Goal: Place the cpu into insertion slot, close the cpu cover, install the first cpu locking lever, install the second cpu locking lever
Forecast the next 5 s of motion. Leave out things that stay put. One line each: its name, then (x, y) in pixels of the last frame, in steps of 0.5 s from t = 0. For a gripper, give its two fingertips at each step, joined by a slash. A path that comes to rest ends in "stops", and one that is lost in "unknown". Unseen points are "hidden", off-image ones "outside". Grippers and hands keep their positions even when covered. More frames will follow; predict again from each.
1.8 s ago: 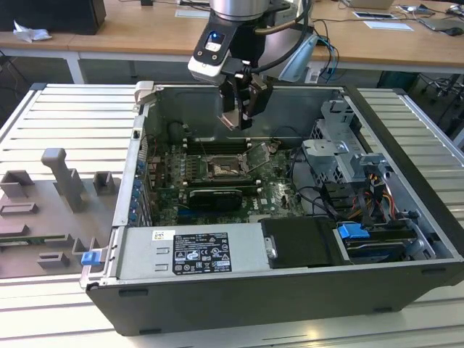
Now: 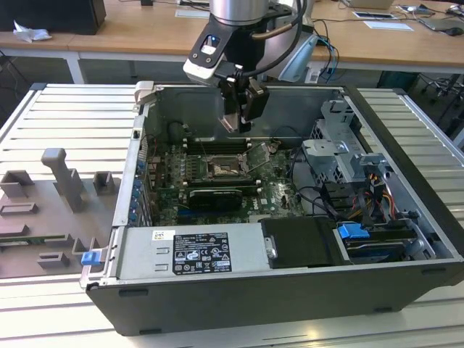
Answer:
silver square CPU: (233, 122) (233, 123) (233, 125) (232, 125) (232, 128) (231, 131) stops
gripper: (245, 144)/(232, 128) (245, 145)/(232, 130) (245, 146)/(232, 130) (245, 147)/(232, 131) (245, 149)/(233, 134) (243, 152)/(232, 136) stops

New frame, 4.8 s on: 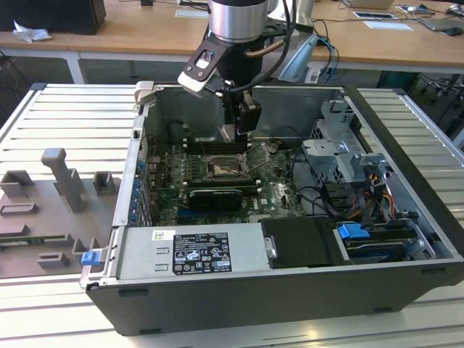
silver square CPU: (231, 133) (231, 136) (231, 140) (231, 143) (231, 146) (231, 148) (231, 150) (231, 152) stops
gripper: (242, 155)/(233, 138) (242, 156)/(233, 139) (241, 161)/(233, 144) (239, 166)/(234, 149) (237, 170)/(233, 153) (237, 171)/(233, 153) (236, 173)/(234, 155) (235, 175)/(234, 157) stops

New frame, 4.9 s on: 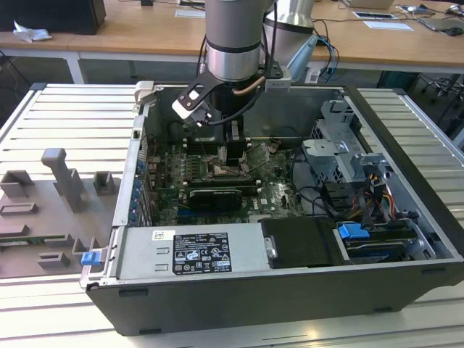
silver square CPU: (231, 155) (231, 155) (231, 155) (231, 155) (231, 155) (231, 156) (230, 155) (229, 157) (228, 160) (227, 162) (226, 164)
gripper: (235, 178)/(233, 160) (235, 178)/(233, 161) (235, 177)/(232, 160) (235, 178)/(232, 160) (235, 178)/(232, 161) (235, 178)/(232, 161) (234, 177)/(231, 160) (233, 177)/(230, 161) (231, 181)/(228, 165) (230, 184)/(227, 168) (229, 185)/(227, 169)

